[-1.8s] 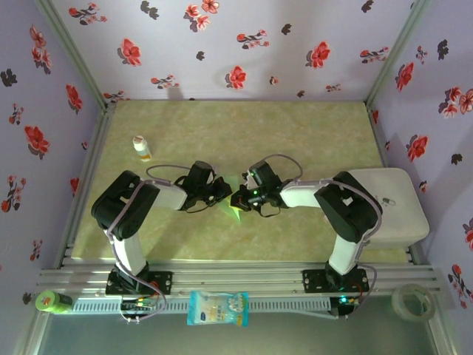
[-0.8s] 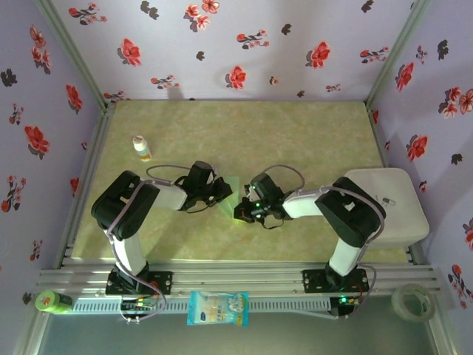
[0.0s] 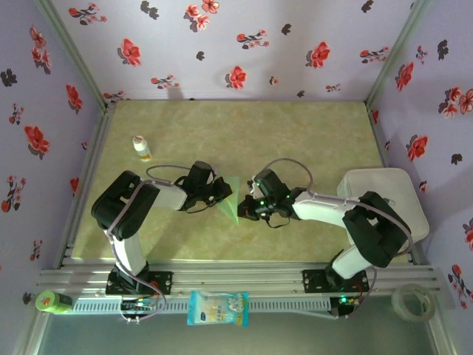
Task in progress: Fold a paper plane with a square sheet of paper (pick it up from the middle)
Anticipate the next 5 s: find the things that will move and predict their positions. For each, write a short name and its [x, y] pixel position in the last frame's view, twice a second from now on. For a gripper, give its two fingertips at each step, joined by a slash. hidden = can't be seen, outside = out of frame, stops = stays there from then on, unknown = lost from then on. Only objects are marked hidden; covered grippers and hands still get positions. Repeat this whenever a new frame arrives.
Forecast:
robot's left gripper: [231, 192]/[231, 192] [231, 192]/[231, 192] [231, 192]/[231, 192] [228, 195]/[228, 195] [228, 195]/[228, 195] [227, 195]/[228, 194] [227, 195]/[227, 195] [226, 195]/[227, 195] [224, 188]/[224, 188] [228, 200]/[228, 200] [220, 195]/[220, 195]
robot's right gripper: [238, 215]/[238, 215] [230, 218]/[230, 218] [238, 228]/[238, 228] [246, 211]/[246, 211] [226, 207]/[227, 207] [228, 208]/[228, 208] stops

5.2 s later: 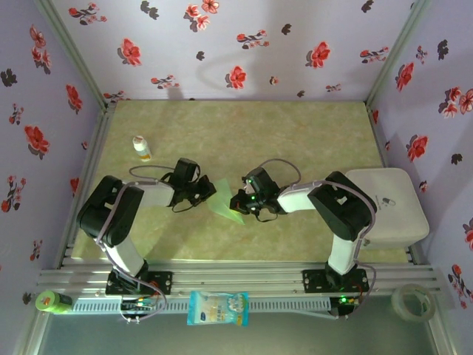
robot's left gripper: [214, 191]/[214, 191] [208, 182]/[208, 182] [218, 187]/[218, 187] [208, 182]/[208, 182] [206, 174]/[207, 174] [224, 192]/[224, 192] [220, 195]/[220, 195] stops
robot's right gripper: [231, 208]/[231, 208] [232, 208]/[232, 208] [232, 208]/[232, 208] [232, 208]/[232, 208] [232, 208]/[232, 208] [232, 208]/[232, 208] [231, 208]/[231, 208] [224, 205]/[224, 205] [231, 211]/[231, 211] [221, 199]/[221, 199] [226, 204]/[226, 204]

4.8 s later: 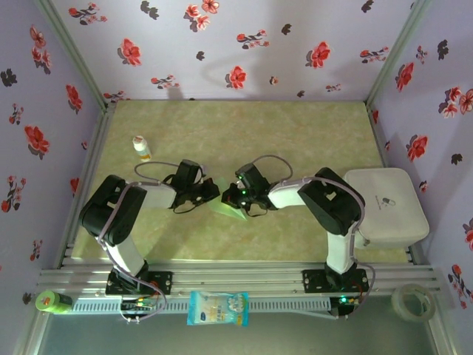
light green folded paper: [220, 200] [222, 200] [222, 200] [222, 200] [222, 200] [222, 200] [222, 200] [223, 202] [231, 198] [247, 186] [256, 175]
robot's left gripper: [219, 193]/[219, 193] [220, 193]/[220, 193] [220, 193]/[220, 193] [220, 194]/[220, 194] [220, 194]/[220, 194] [220, 194]/[220, 194] [220, 194]/[220, 193] [217, 194]/[221, 192] [201, 171]/[209, 167] [190, 177]/[200, 172] [187, 180]/[197, 176]
robot's right gripper: [223, 201]/[223, 201] [236, 212]/[236, 212] [247, 218]/[248, 219] [254, 216]/[257, 217] [248, 218]/[253, 220] [246, 217]/[250, 219] [243, 212]/[247, 215] [243, 213]/[244, 213] [249, 211]/[249, 211] [261, 196]/[261, 196] [271, 185]/[272, 185]

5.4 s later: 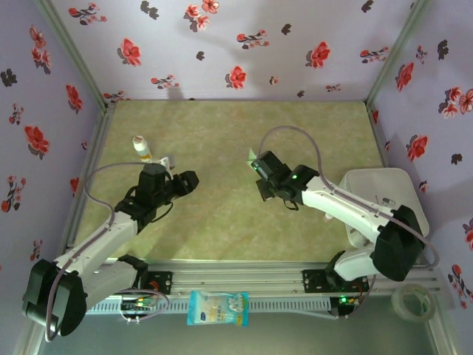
light green folded paper: [259, 169] [253, 182] [247, 191] [246, 195] [244, 196] [241, 198] stops
robot's left gripper: [187, 179]/[196, 175] [185, 178]/[193, 174] [182, 181]/[191, 176] [193, 186]/[200, 182] [199, 188]/[206, 183] [213, 190]/[217, 187] [222, 186]/[224, 184] [233, 186]/[234, 184] [232, 191]/[233, 190] stops
robot's right gripper: [270, 183]/[270, 183] [264, 191]/[264, 191] [243, 215]/[248, 210] [257, 199]/[259, 199] [245, 207]/[247, 207] [237, 210]/[239, 211] [236, 209]/[238, 210] [235, 208]/[237, 209] [240, 197]/[245, 200] [253, 196]/[258, 200] [252, 194]/[257, 198]

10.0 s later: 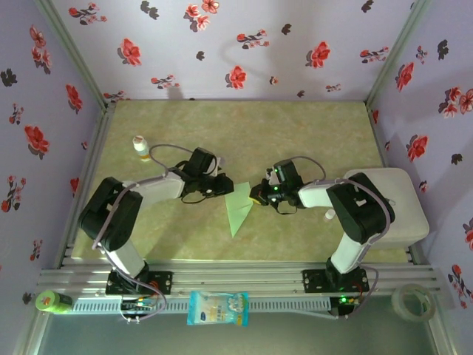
light green folded paper: [238, 205] [240, 202] [241, 201] [241, 201] [240, 201] [240, 201] [240, 201] [242, 197] stops
robot's left gripper: [231, 190]/[234, 190] [235, 193]/[237, 193] [234, 197]/[234, 197] [234, 197]/[234, 197] [234, 197]/[234, 197] [234, 197]/[234, 197] [230, 198]/[233, 196] [227, 195]/[235, 197] [233, 206]/[242, 212] stops
robot's right gripper: [250, 196]/[250, 196] [253, 194]/[253, 194] [250, 192]/[252, 194] [249, 191]/[252, 194] [250, 188]/[252, 191] [249, 188]/[252, 190] [250, 190]/[250, 190] [254, 186]/[254, 186] stops

